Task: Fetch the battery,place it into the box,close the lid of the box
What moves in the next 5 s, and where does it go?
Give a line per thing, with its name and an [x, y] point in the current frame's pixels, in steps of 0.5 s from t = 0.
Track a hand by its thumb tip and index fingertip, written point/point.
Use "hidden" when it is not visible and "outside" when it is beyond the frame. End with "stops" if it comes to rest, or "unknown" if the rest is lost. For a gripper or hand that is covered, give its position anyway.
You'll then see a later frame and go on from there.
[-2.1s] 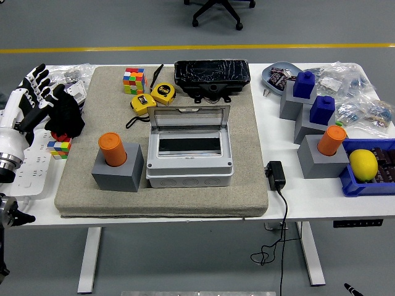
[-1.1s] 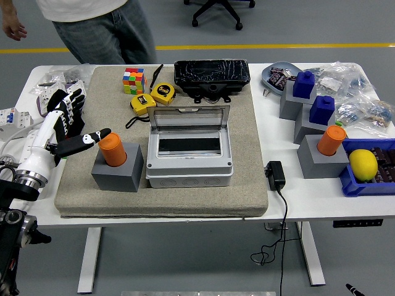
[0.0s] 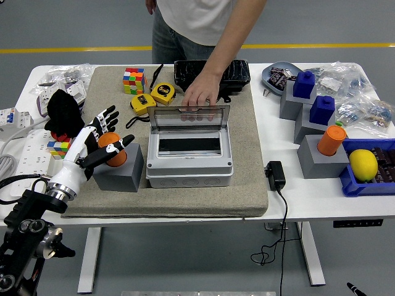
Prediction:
left robot hand: [133, 136]/[114, 107] [136, 139]/[117, 109] [137, 143]/[115, 111] [143, 147]/[121, 112] [147, 146]/[126, 114] [148, 145]/[129, 115] [148, 146]/[133, 121] [146, 147]/[131, 131] [146, 143]/[127, 137] [146, 143]/[125, 137] [141, 139]/[121, 134]
human hand on the left: [155, 9]/[152, 14] [152, 25]/[149, 30] [150, 34]/[148, 40] [149, 37]/[148, 43] [147, 38]/[145, 43] outside outside outside outside outside outside

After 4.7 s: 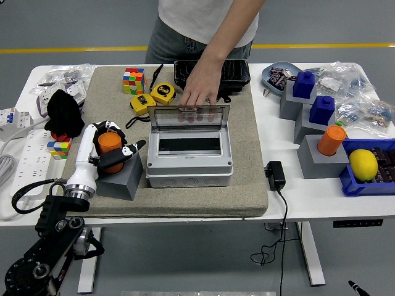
orange cylindrical battery: [111, 152] [106, 151] [103, 146] [111, 130] [149, 125] [185, 135] [199, 146] [203, 148] [196, 145] [191, 143] [190, 142]
left robot hand: [145, 142]/[125, 136] [139, 138]/[118, 133] [135, 131]/[114, 128] [147, 123]/[125, 115] [192, 134]/[168, 114] [225, 153]/[208, 123] [233, 165]/[221, 133] [234, 167]/[225, 135] [232, 164]/[219, 132] [233, 158]/[214, 130] [233, 157]/[212, 129]
human hand on the left: outside outside outside outside outside outside outside [154, 23]/[149, 28] [153, 30]/[149, 34] stops

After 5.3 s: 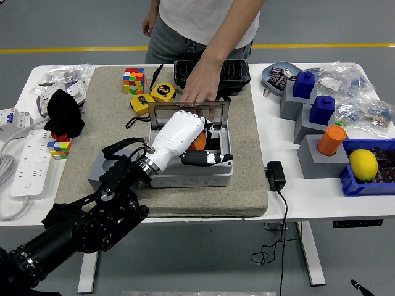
orange cylindrical battery: [189, 142] [191, 142] [192, 143] [193, 148] hidden [194, 150] stops
transparent hinged box lid: [189, 115] [189, 115] [189, 115] [189, 114] [189, 113] [189, 113] [189, 113] [189, 113] [189, 113] [189, 118] [189, 130]
left robot hand: [233, 157]/[212, 129] [234, 157]/[213, 128] [235, 157]/[216, 129] [239, 157]/[227, 128] [254, 152]/[247, 111] [249, 128]/[236, 91] [230, 99]/[206, 71] [224, 112]/[199, 88] [219, 120]/[193, 97] [223, 131]/[198, 107] [231, 153]/[208, 125]
human hand on the left: [151, 32]/[148, 36] [150, 33]/[148, 37] [149, 33]/[147, 38] [149, 34]/[147, 38] [149, 34]/[147, 38] [149, 34]/[147, 38] [148, 34]/[146, 38] [147, 34]/[146, 38] [147, 35]/[145, 39] [145, 34]/[143, 39] [141, 30]/[139, 34]

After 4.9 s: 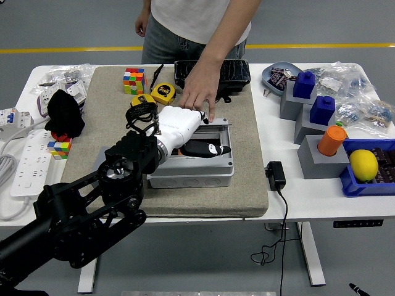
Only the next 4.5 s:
transparent hinged box lid: [189, 127] [189, 140] stops
left robot hand: [230, 149]/[207, 122] [233, 157]/[210, 130] [217, 116]/[198, 91] [136, 53]/[135, 34] [51, 70]/[68, 67] [60, 86]/[78, 86] [79, 89]/[100, 90] [85, 89]/[107, 91] [85, 92]/[107, 95] [88, 93]/[109, 98]
right robot hand: [350, 284]/[348, 295] [349, 284]/[347, 295] [349, 285]/[347, 295] [347, 287]/[345, 295] [347, 290]/[345, 295] [352, 280]/[349, 295] [359, 268]/[352, 288] [352, 266]/[350, 287] [349, 282]/[347, 295] outside
human hand on the left: [144, 33]/[142, 37] [134, 22]/[132, 26] outside outside outside outside outside outside outside outside
human hand on the right: [181, 107]/[180, 120] [175, 100]/[176, 112] [146, 75]/[159, 83] outside outside outside outside outside outside outside

